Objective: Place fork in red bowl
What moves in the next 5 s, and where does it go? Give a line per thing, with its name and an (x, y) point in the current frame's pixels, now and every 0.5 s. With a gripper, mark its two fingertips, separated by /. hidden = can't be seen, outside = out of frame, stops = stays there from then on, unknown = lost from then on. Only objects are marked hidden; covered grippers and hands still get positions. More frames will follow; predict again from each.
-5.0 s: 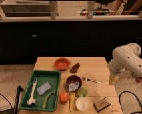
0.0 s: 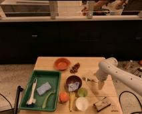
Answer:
metal fork: (92, 81) (92, 81) (92, 81) (92, 81) (92, 81) (92, 81) (92, 81) (93, 83) (93, 83) (93, 83) (95, 83)
robot's right gripper: (99, 88)/(94, 75) (100, 88)/(94, 76) (100, 89)/(94, 76) (100, 89)/(94, 77) (99, 88)/(94, 75) (97, 88)/(93, 75) (95, 85)/(92, 78) (94, 82)/(94, 81) (94, 82)/(94, 81) (95, 82)/(95, 81) (96, 82)/(96, 81)

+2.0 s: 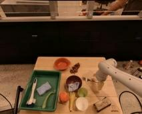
metal fork: (92, 81) (92, 81) (92, 81) (93, 83) (93, 83) (93, 83) (95, 83) (93, 81) (92, 79) (90, 76) (88, 74)
robot's right gripper: (99, 88)/(94, 75) (97, 88)/(93, 75) (95, 85)/(92, 78) (94, 82)/(94, 81) (94, 82)/(94, 81) (95, 82)/(95, 81) (96, 82)/(96, 81) (98, 82)/(97, 80) (99, 80)/(99, 79) (98, 77)/(98, 75) (93, 72)/(93, 70)

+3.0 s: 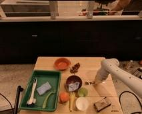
metal fork: (95, 83) (93, 81) (92, 79) (90, 76) (88, 74) (87, 72) (85, 70) (84, 68) (82, 66) (80, 64) (79, 62)
robot's right gripper: (96, 82)/(96, 81) (98, 82)/(97, 80) (99, 80)/(99, 79) (98, 77)/(98, 75) (93, 72)/(93, 70) (91, 69)/(91, 67) (89, 66)/(89, 65) (87, 64)/(87, 63) (84, 63)/(84, 62) (82, 62)/(81, 61) (79, 62)/(79, 60)

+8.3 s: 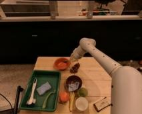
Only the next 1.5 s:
metal fork: (70, 61) (70, 61) (70, 62) (67, 61)
robot's right gripper: (70, 61)/(70, 60) (70, 61)/(70, 60) (69, 61)/(69, 60) (67, 61)/(67, 60)

